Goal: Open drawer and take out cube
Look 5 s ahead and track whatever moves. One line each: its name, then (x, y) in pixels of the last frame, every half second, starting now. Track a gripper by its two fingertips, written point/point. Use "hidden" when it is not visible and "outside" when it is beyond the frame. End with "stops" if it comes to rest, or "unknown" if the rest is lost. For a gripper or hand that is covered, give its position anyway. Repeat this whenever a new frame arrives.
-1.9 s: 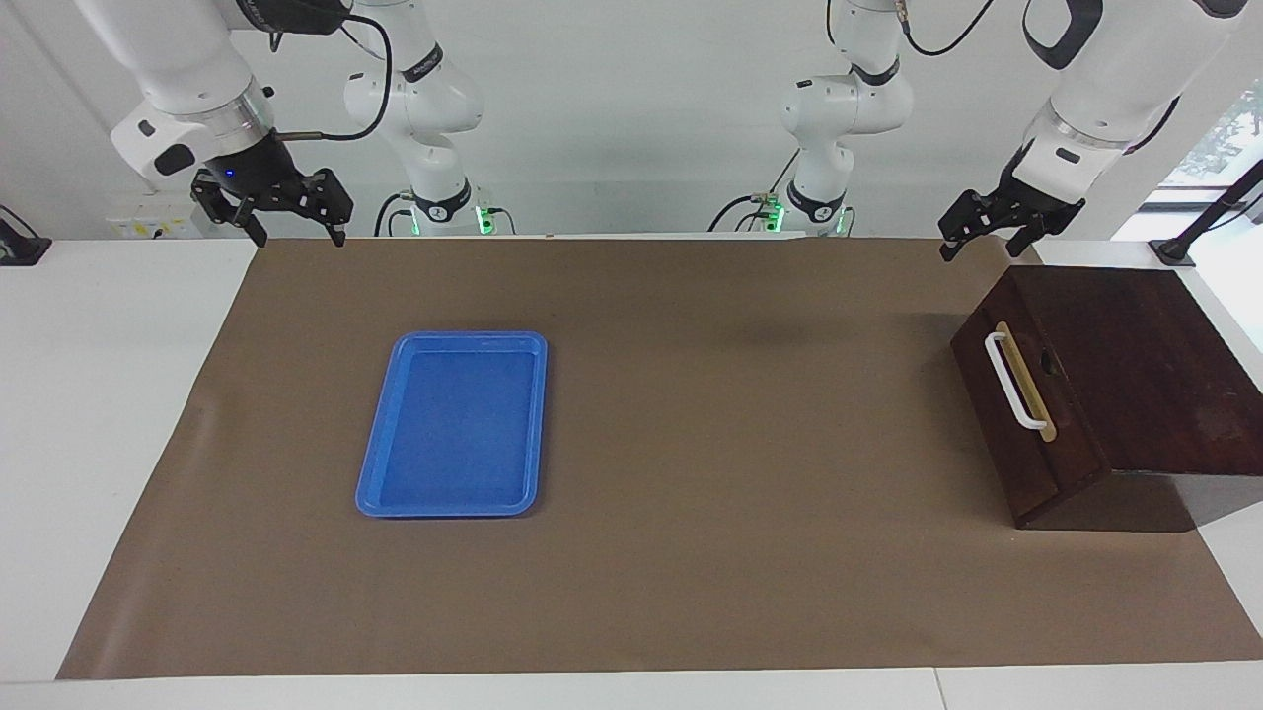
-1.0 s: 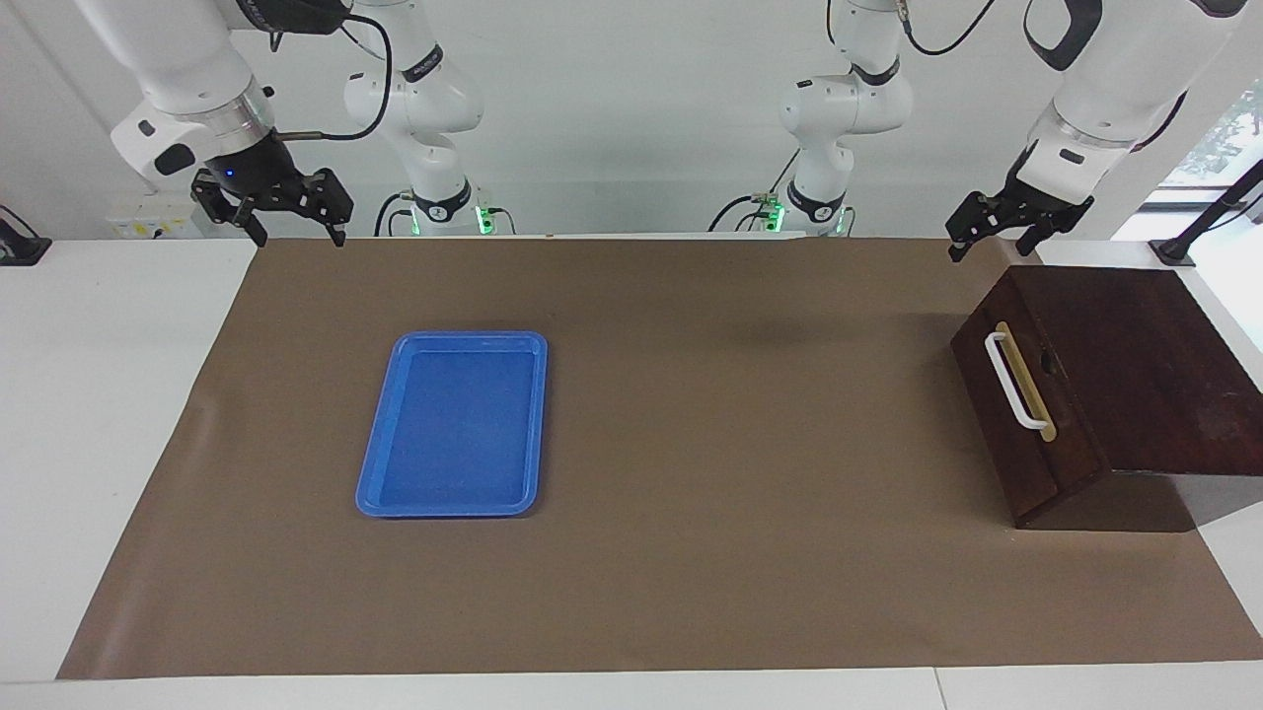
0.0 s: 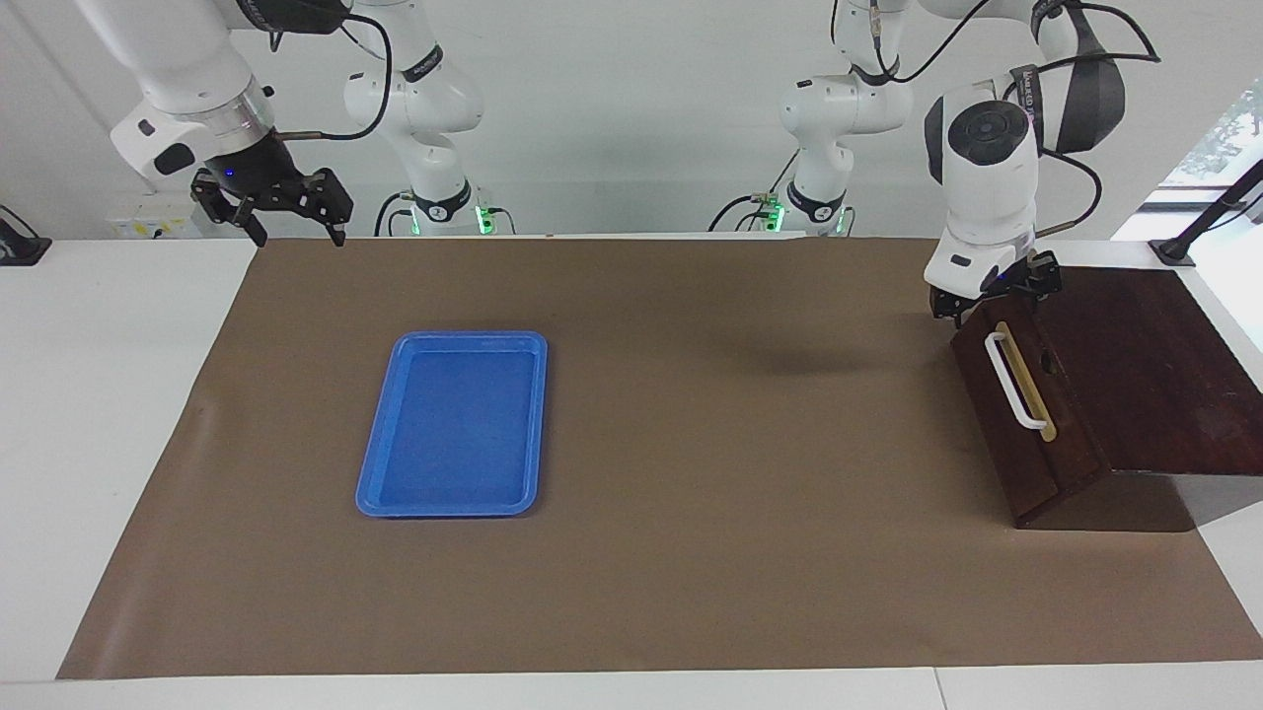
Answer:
dark wooden drawer with white handle: (1105, 383) (1105, 383) (1105, 383) (1105, 383) (1105, 383) (1105, 383) (1104, 383) (1099, 383) (1082, 383) (1047, 383) (1029, 383)
yellow cube: hidden hidden hidden hidden hidden hidden hidden hidden (1048, 369) (1014, 367) (995, 367)
robot's left gripper: (964, 321)/(1033, 305) (950, 346)/(1016, 332) (950, 365)/(1015, 353) (952, 376)/(1017, 365) (946, 383)/(1009, 374) (947, 386)/(1011, 378) (947, 387)/(1010, 379) (943, 387)/(1007, 379) (922, 387)/(985, 379) (889, 383)/(950, 376) (870, 379)/(930, 373)

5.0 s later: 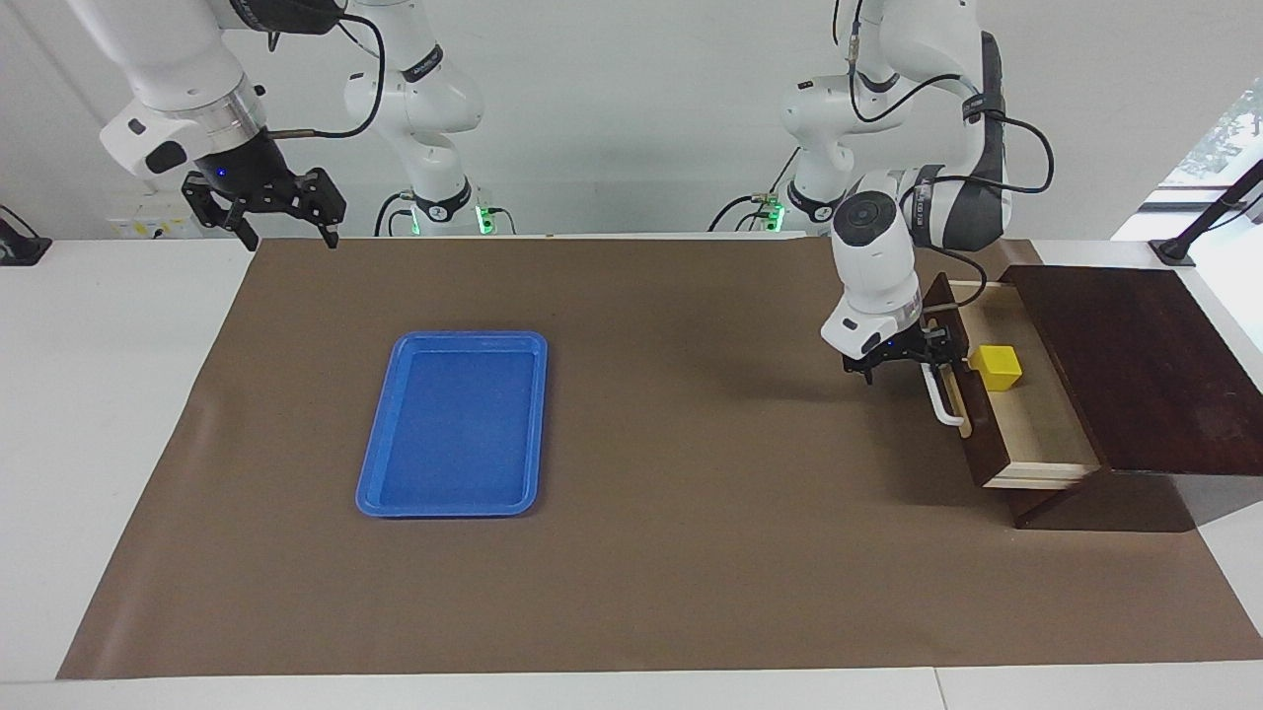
robot's left gripper: (870, 379)/(930, 373) (869, 379)/(929, 373) (870, 366)/(934, 356) (913, 348)/(972, 327) (1027, 352)/(1038, 306) (1037, 355)/(1026, 305) (1025, 361)/(1008, 311) (1024, 373)/(1003, 325) (1024, 391)/(1003, 342) stops

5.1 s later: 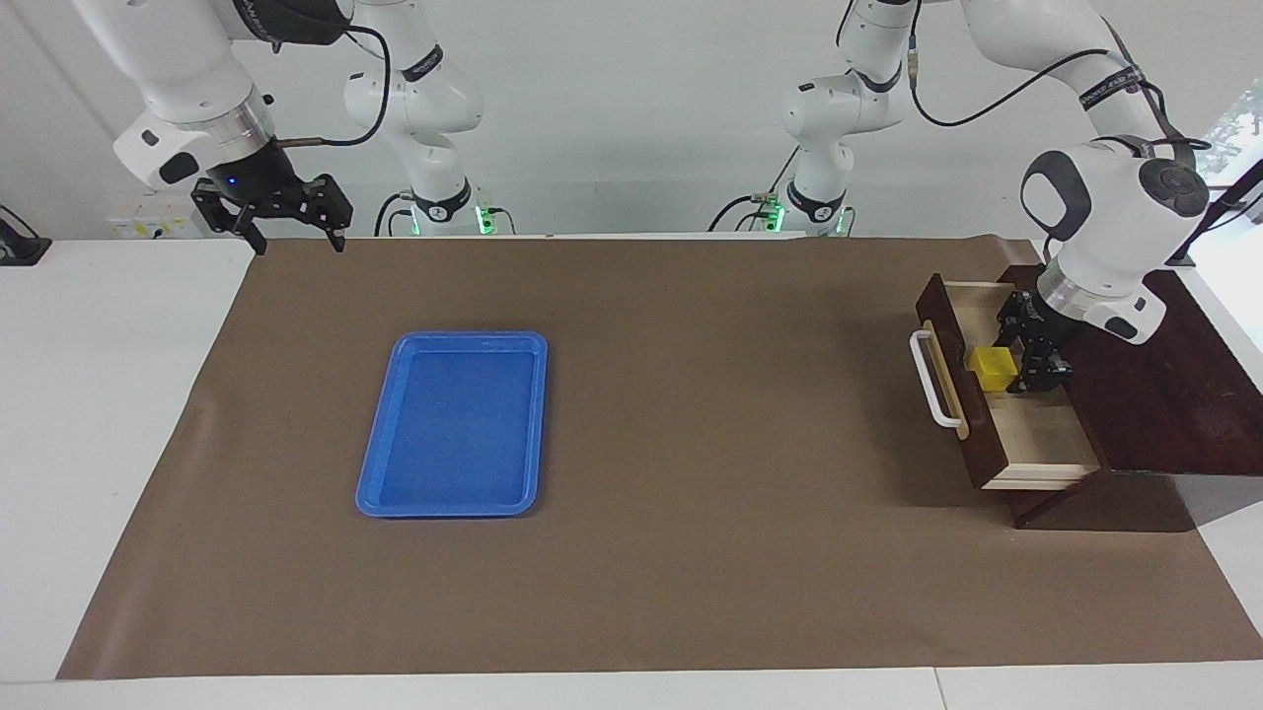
yellow cube: (991, 367) (993, 368) (1021, 353) (969, 342) (827, 344) (753, 351) stops
robot's left gripper: (1016, 389)/(1000, 351) (1015, 386)/(1003, 358) (1049, 370)/(1034, 340) (967, 357)/(957, 324) (821, 365)/(811, 333) (779, 368)/(769, 337) (775, 372)/(764, 342) stops
robot's right gripper: (265, 249)/(338, 247) (304, 249)/(368, 253) (393, 239)/(440, 258) (515, 249)/(545, 284) (640, 282)/(654, 328) (663, 300)/(671, 348) (692, 311)/(704, 360) (707, 325)/(720, 374) (712, 329)/(726, 379) (721, 334)/(734, 385) (732, 326)/(747, 376)

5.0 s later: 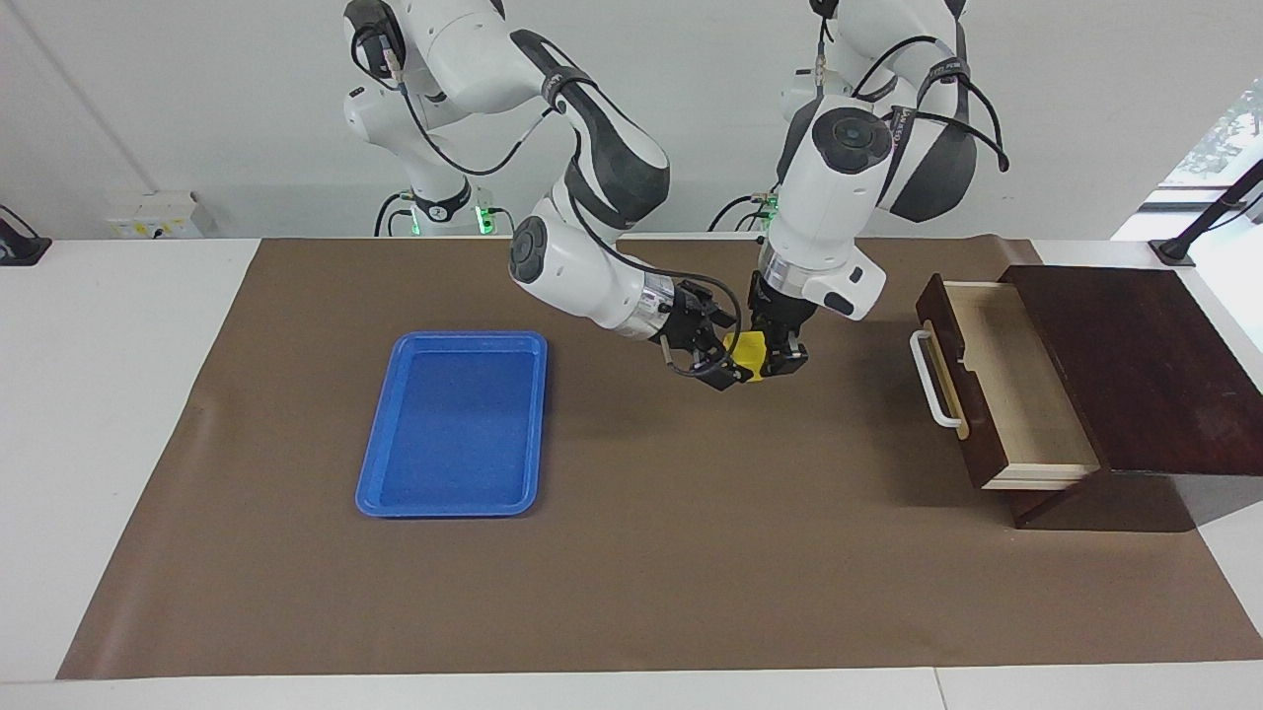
dark wooden drawer with white handle: (1024, 383) (1024, 383) (1024, 383) (1024, 383) (1024, 383) (1024, 383) (1024, 383) (1025, 383) (1085, 383) (1105, 383) (1105, 383)
yellow cube: (744, 355) (744, 355) (742, 353) (743, 352) (743, 351) (732, 363) (600, 429) (518, 439) (474, 413) (452, 406) (453, 404)
robot's left gripper: (769, 373)/(758, 342) (768, 372)/(757, 342) (766, 371)/(756, 340) (766, 371)/(756, 340) (772, 378)/(754, 325) (785, 382)/(766, 330) (865, 400)/(850, 347) (958, 401)/(944, 350) (1016, 398)/(1001, 348) (1040, 395)/(1026, 345) (1041, 394)/(1028, 344)
robot's right gripper: (732, 326)/(747, 376) (734, 334)/(747, 377) (737, 346)/(745, 376) (737, 346)/(745, 376) (742, 339)/(752, 368) (700, 373)/(704, 405) (563, 430)/(555, 467) (499, 417)/(497, 448) (470, 401)/(469, 430) (456, 399)/(454, 425) (456, 396)/(454, 423)

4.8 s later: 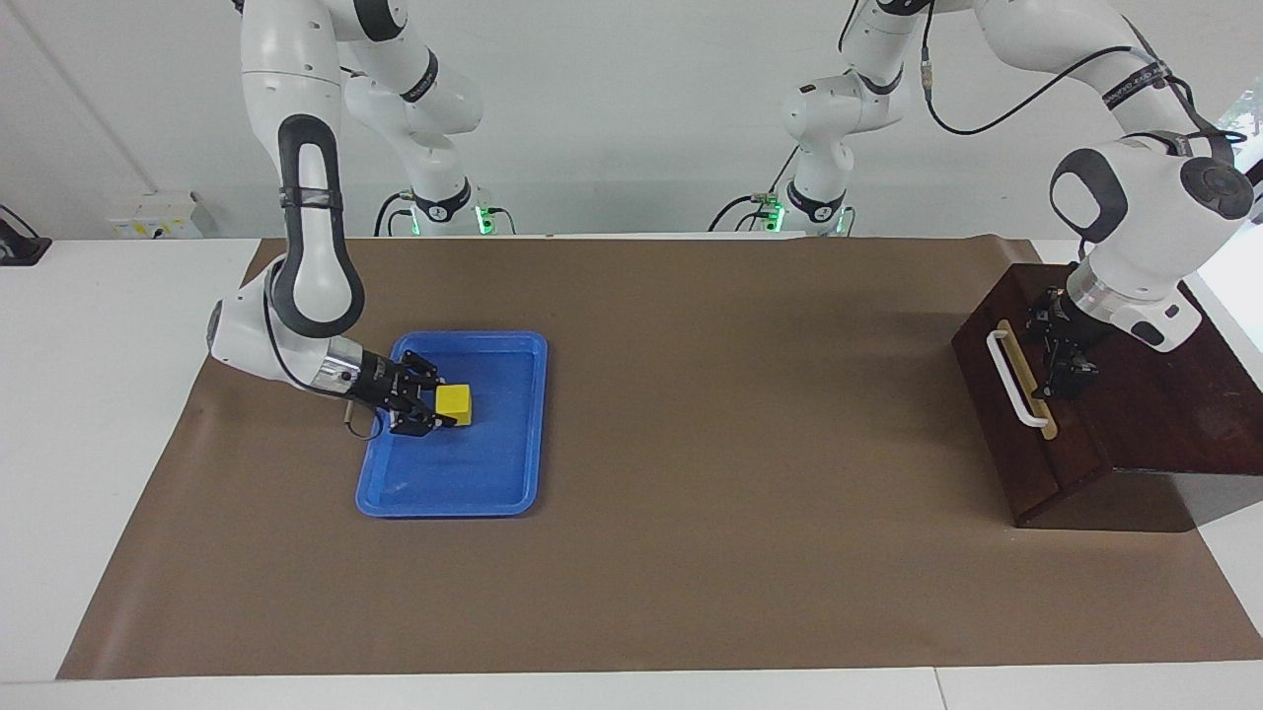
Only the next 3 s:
robot's left gripper: (1042, 394)/(1028, 344) (1043, 384)/(1036, 336) (998, 329)/(1028, 293) (960, 297)/(1014, 282) (919, 283)/(980, 279) stops
robot's right gripper: (457, 396)/(455, 423) (454, 392)/(451, 425) (454, 375)/(450, 421) (377, 308)/(409, 336) (277, 246)/(350, 237) (251, 238)/(324, 228) (256, 265)/(328, 259)

